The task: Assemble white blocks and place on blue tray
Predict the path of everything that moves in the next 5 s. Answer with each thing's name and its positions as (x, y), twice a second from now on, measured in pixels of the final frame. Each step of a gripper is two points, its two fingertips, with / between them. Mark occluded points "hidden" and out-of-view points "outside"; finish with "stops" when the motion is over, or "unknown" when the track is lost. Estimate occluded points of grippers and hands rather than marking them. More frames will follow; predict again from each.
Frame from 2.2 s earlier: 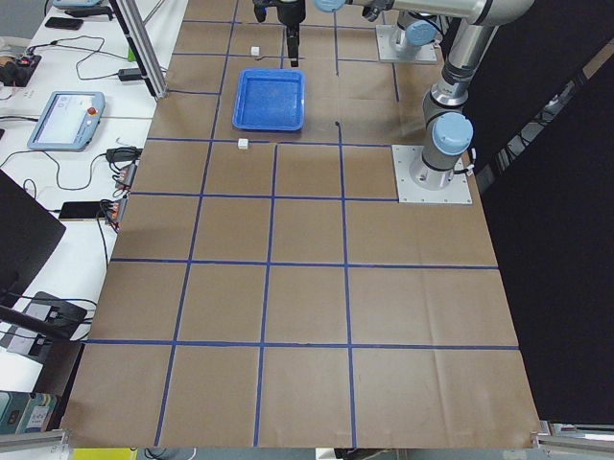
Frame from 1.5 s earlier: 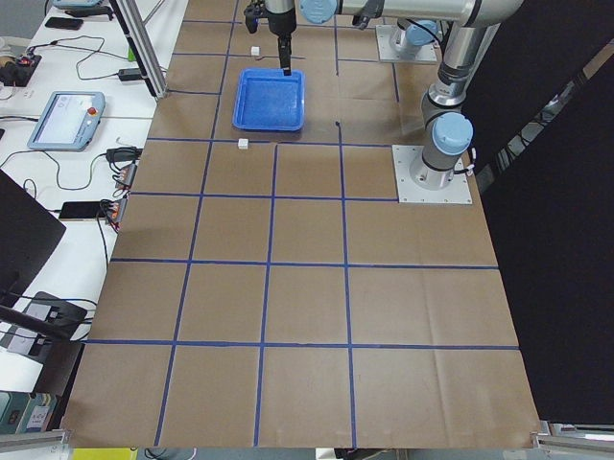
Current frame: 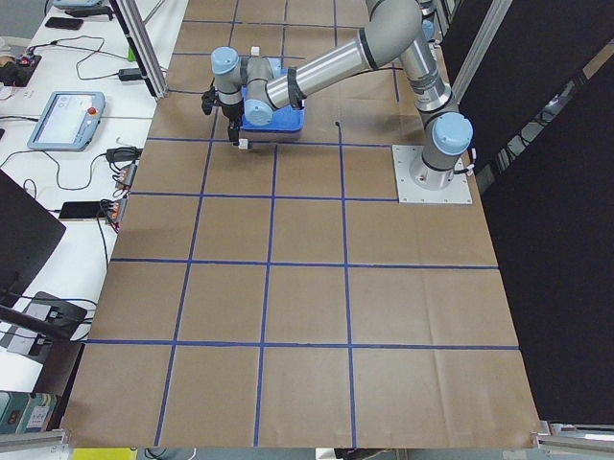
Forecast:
white block: (243, 144) (243, 144) (242, 141) (241, 137) (256, 121) (271, 105) stops
right gripper: (235, 147)/(236, 137) (240, 151)/(242, 141) (241, 149)/(243, 140) (241, 143)/(242, 136) (254, 126)/(258, 120) (268, 109)/(275, 104) (272, 103)/(280, 99) (271, 103)/(279, 101) (269, 103)/(278, 102) (264, 99)/(281, 99) (261, 94)/(286, 94)
left gripper: outside outside outside (247, 22)/(270, 22) (246, 32)/(268, 32) (246, 42)/(267, 42) (247, 47)/(265, 47) (248, 49)/(263, 49) (250, 51)/(260, 51) (248, 44)/(257, 44) (246, 41)/(256, 41)

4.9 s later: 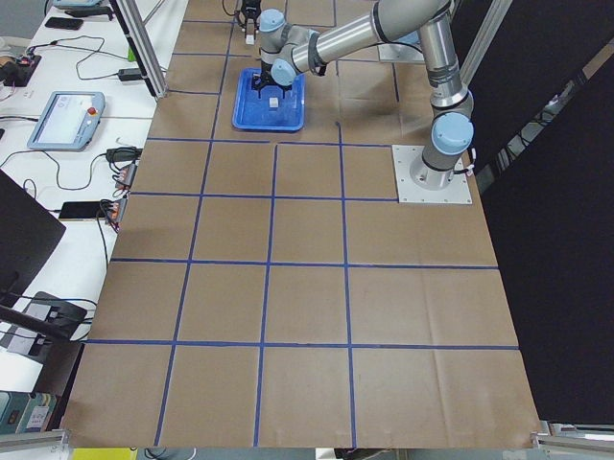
white block: (249, 39) (252, 49) (255, 60) (258, 70) (264, 80) (269, 90) (272, 94) stops
right gripper: (260, 97)/(284, 97) (266, 84)/(291, 83) (273, 71)/(297, 68) (279, 58)/(304, 54) (284, 60)/(299, 54) (290, 63)/(295, 55) stops
left gripper: (246, 38)/(255, 38) (248, 48)/(258, 49) (251, 59)/(261, 59) (254, 69)/(264, 70) (260, 79)/(269, 79) (265, 89)/(275, 89) (268, 93)/(278, 93) stops

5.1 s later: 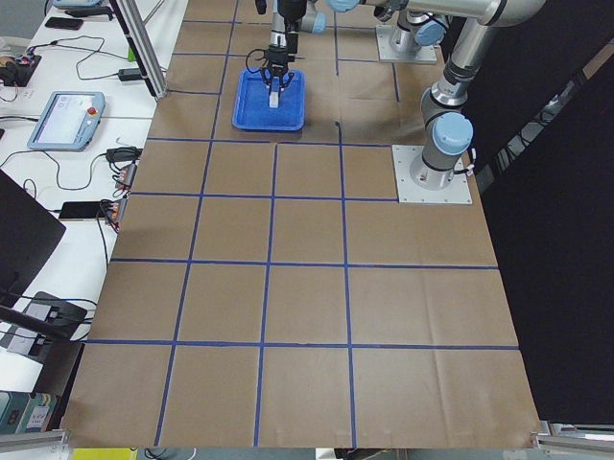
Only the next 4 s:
left gripper: (269, 95)/(279, 95) (269, 96)/(279, 96) (268, 96)/(280, 96) (267, 95)/(282, 95) (263, 91)/(284, 94) (261, 79)/(284, 82) (259, 62)/(281, 64) outside outside

